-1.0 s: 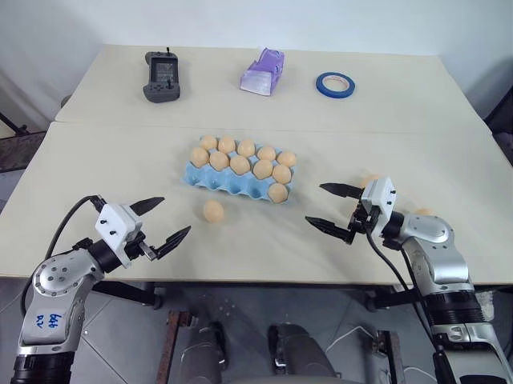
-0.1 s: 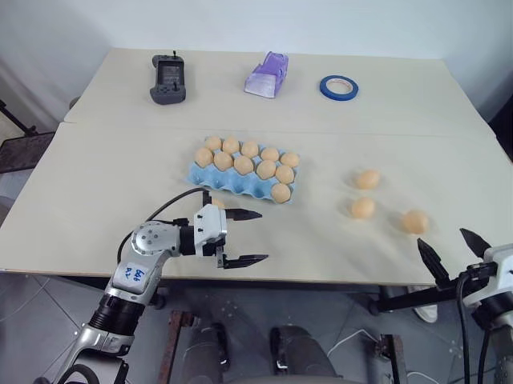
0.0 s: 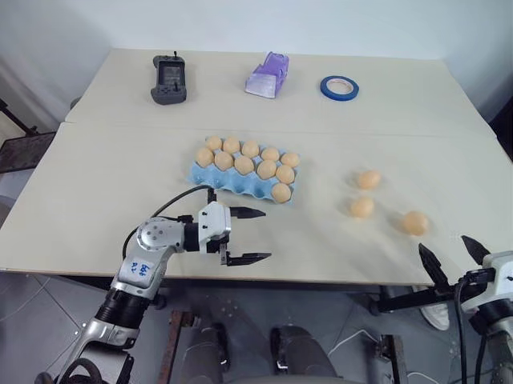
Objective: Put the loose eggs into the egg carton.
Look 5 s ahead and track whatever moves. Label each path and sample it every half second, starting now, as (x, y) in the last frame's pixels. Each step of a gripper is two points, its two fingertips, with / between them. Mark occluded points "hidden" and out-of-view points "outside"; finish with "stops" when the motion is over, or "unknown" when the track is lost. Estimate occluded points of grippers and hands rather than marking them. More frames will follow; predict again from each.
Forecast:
brown egg: (414, 222) (412, 222) (402, 210) (344, 175) (273, 177) (262, 185) (258, 186) stops
brown egg: (362, 207) (354, 203) (359, 205) (357, 205) (363, 205) hidden (362, 207) (360, 207) (363, 201) (305, 178) (258, 173)
left gripper: (266, 214)/(272, 254) (264, 213)/(269, 253) (250, 208)/(259, 247) (207, 194)/(226, 226) (175, 200)/(201, 226) (183, 198)/(208, 226) (232, 198)/(247, 232) (253, 199)/(263, 236) (246, 196)/(258, 232) (192, 191)/(215, 218) (173, 192)/(200, 217)
right gripper: (418, 243)/(462, 235) (399, 216)/(435, 210) (377, 202)/(391, 196) (317, 170)/(327, 159) (256, 174)/(267, 161) (263, 176)/(284, 152) (349, 219)/(382, 202) (369, 223)/(404, 209) (354, 204)/(379, 195) (293, 185)/(313, 170) (259, 178)/(281, 157)

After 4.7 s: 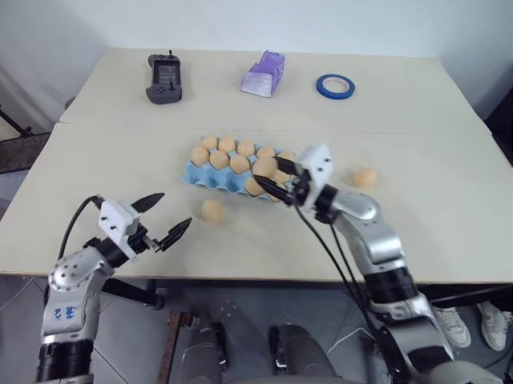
brown egg: (265, 168) (252, 176) (240, 183) (238, 183) (237, 183) (232, 183) (225, 183) hidden (228, 183) (233, 183) (235, 183)
brown egg: (365, 178) (368, 179) (371, 181) hidden hidden (349, 171) (293, 158) (213, 162) (206, 179) (212, 177) (213, 177)
left gripper: (165, 194)/(192, 218) (178, 191)/(205, 217) (192, 188)/(217, 217) (217, 191)/(238, 221) (232, 188)/(251, 220) (224, 185)/(244, 215) (176, 186)/(205, 210) (129, 201)/(164, 220) (141, 200)/(173, 219) (158, 200)/(185, 223) (183, 205)/(206, 228)
right gripper: (252, 175)/(274, 157) (263, 180)/(286, 156) (274, 184)/(297, 156) (322, 183)/(350, 165) (338, 174)/(367, 162) (328, 163)/(352, 155) (268, 153)/(281, 145) (189, 159)/(206, 145) (199, 169)/(223, 145) (280, 214)/(295, 181) (307, 244)/(317, 208)

